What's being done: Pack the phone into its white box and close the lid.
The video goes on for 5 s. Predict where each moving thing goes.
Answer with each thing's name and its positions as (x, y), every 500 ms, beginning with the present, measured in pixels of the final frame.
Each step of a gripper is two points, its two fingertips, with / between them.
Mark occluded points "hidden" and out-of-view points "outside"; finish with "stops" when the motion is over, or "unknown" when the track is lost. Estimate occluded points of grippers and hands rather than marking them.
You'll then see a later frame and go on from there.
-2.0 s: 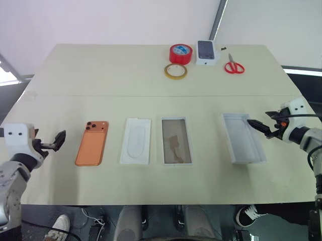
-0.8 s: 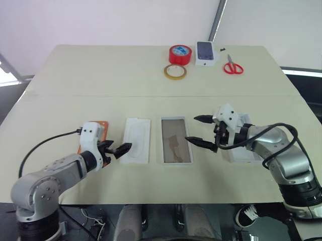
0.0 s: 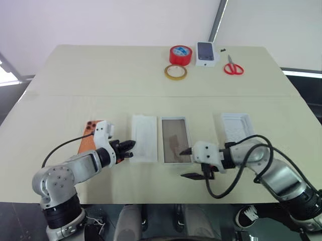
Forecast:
white insert tray: (144, 139) (131, 116) (139, 120) (148, 124) (154, 127) stops
white box base with brown interior: (177, 141) (169, 135) (164, 132) (159, 130) (155, 129) (154, 129) (151, 129) (150, 129) (150, 129) (151, 129) (153, 129)
left gripper: (136, 142)/(133, 154) (122, 122)/(120, 134) (133, 123)/(130, 132) (144, 124)/(141, 131) (156, 123)/(147, 129) (131, 129)/(115, 126) (121, 139)/(104, 129) (125, 144)/(109, 132) (120, 139)/(103, 131) (107, 132)/(90, 131) (104, 137)/(88, 142)
right gripper: (181, 175)/(179, 154) (166, 157)/(167, 154) (169, 149)/(172, 141) (173, 141)/(177, 127) (177, 131)/(182, 114) (158, 127)/(160, 119) (148, 125)/(149, 121) (150, 121)/(151, 117) (159, 117)/(159, 114) (154, 127)/(155, 125) (130, 140)/(130, 137)

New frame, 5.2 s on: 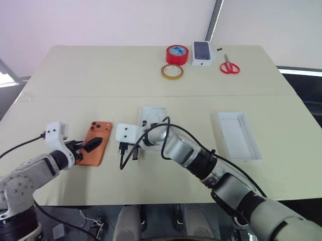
orange phone: (95, 144) (111, 143) (112, 143) (110, 144) (110, 143) (123, 124) (143, 119) (152, 124) (153, 126) (155, 127) (166, 131)
white insert tray: (153, 128) (153, 128) (153, 128) (153, 128) (153, 128) (153, 128) (153, 128) (153, 128) (153, 128) (153, 128) (165, 132)
white box base with brown interior: (154, 129) (154, 129) (154, 129) (154, 129) (154, 129) (154, 129) (154, 129) (154, 129) (154, 129) (154, 129) (165, 132)
left gripper: (103, 139)/(88, 147) (118, 139)/(104, 148) (121, 142)/(108, 153) (118, 141)/(109, 151) (114, 140)/(109, 145) (124, 121)/(120, 126) (145, 116)/(141, 120) (157, 116)/(149, 123) (151, 113)/(139, 122) (129, 113)/(118, 121) (139, 121)/(133, 128)
right gripper: (120, 146)/(120, 142) (121, 146)/(121, 143) (121, 146)/(121, 143) (120, 146)/(121, 143) (121, 143)/(121, 140) (144, 127)/(145, 125) (174, 125)/(175, 123) (183, 127)/(184, 126) (182, 126)/(183, 125) (183, 126)/(183, 125) (189, 131)/(190, 129)

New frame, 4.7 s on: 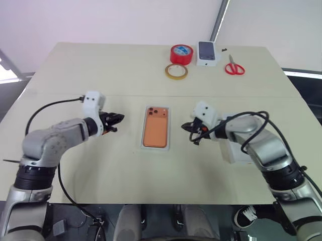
orange phone: (155, 127) (174, 133) (192, 140) (203, 144) stops
white insert tray: (153, 128) (173, 134) (192, 140) (203, 144) stops
white box base with brown interior: (154, 129) (173, 135) (192, 141) (203, 144) stops
white box lid with phone picture: (242, 138) (244, 139) (247, 141) (248, 141) (248, 140) (247, 140) (237, 137) (194, 128) (166, 133) (184, 133) (185, 137)
left gripper: (124, 116)/(117, 125) (149, 124)/(144, 130) (174, 133)/(171, 136) (188, 137)/(186, 138) (180, 134)/(178, 135) (170, 135)/(168, 137) (161, 145)/(159, 146) (145, 129)/(142, 131) (156, 124)/(153, 126) (179, 127)/(176, 129) (175, 116)/(173, 118)
right gripper: (181, 127)/(182, 126) (194, 134)/(195, 132) (208, 140)/(208, 137) (218, 144)/(219, 139) (223, 141)/(230, 129) (225, 140)/(233, 131) (218, 138)/(221, 136) (184, 128)/(187, 128) (163, 128)/(166, 130) (197, 110)/(200, 112) (210, 124)/(210, 119)

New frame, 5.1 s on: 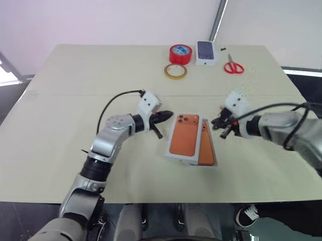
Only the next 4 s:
white box lid with phone picture: (184, 138) (187, 138) (197, 138) (205, 140) (205, 143) (205, 143) (205, 143) (203, 145) (203, 145)
left gripper: (174, 113)/(171, 115) (170, 132)/(167, 134) (181, 135)/(179, 136) (188, 137)/(186, 139) (189, 140)/(187, 141) (184, 140)/(182, 141) (192, 127)/(190, 129) (196, 144)/(193, 145) (149, 105)/(147, 107)
right gripper: (212, 128)/(211, 122) (205, 136)/(206, 134) (213, 135)/(214, 133) (219, 138)/(220, 136) (219, 143)/(220, 141) (219, 143)/(220, 141) (222, 150)/(223, 148) (216, 166)/(217, 164) (218, 117)/(219, 116)

